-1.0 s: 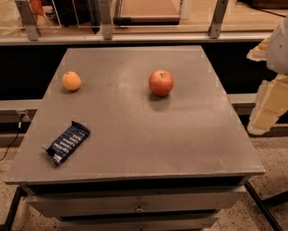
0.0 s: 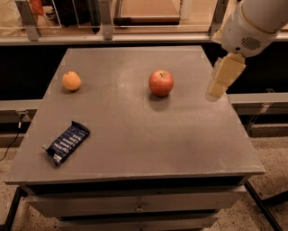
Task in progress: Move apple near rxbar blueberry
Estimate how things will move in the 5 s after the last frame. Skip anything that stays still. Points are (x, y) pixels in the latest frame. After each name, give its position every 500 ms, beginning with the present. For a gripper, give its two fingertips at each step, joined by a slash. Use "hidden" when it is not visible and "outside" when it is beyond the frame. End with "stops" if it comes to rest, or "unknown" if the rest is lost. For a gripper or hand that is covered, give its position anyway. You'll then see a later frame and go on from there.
red apple: (161, 83) (161, 83) (161, 83) (161, 83) (161, 83) (161, 84) (154, 85) (144, 86) (139, 87) (129, 89) (114, 95)
robot gripper with cream fingers: (211, 99)/(213, 39) (189, 87)/(199, 37) (169, 88)/(184, 46) (156, 91)/(172, 53) (152, 97)/(166, 61) (152, 92)/(158, 71) (145, 90)/(149, 74) (136, 91)/(139, 75) (130, 93)/(133, 76) (121, 97)/(121, 78) (108, 105)/(104, 83)

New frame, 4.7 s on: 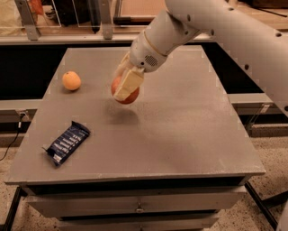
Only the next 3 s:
red apple: (125, 90) (109, 98) (98, 108) (97, 106) (94, 107) (91, 108) (87, 110)
robot gripper with cream fingers: (117, 98)/(117, 78) (104, 108)/(97, 85) (95, 119)/(84, 95) (93, 118)/(83, 94) (97, 121)/(85, 89) (103, 125)/(88, 81) (110, 129)/(90, 74)

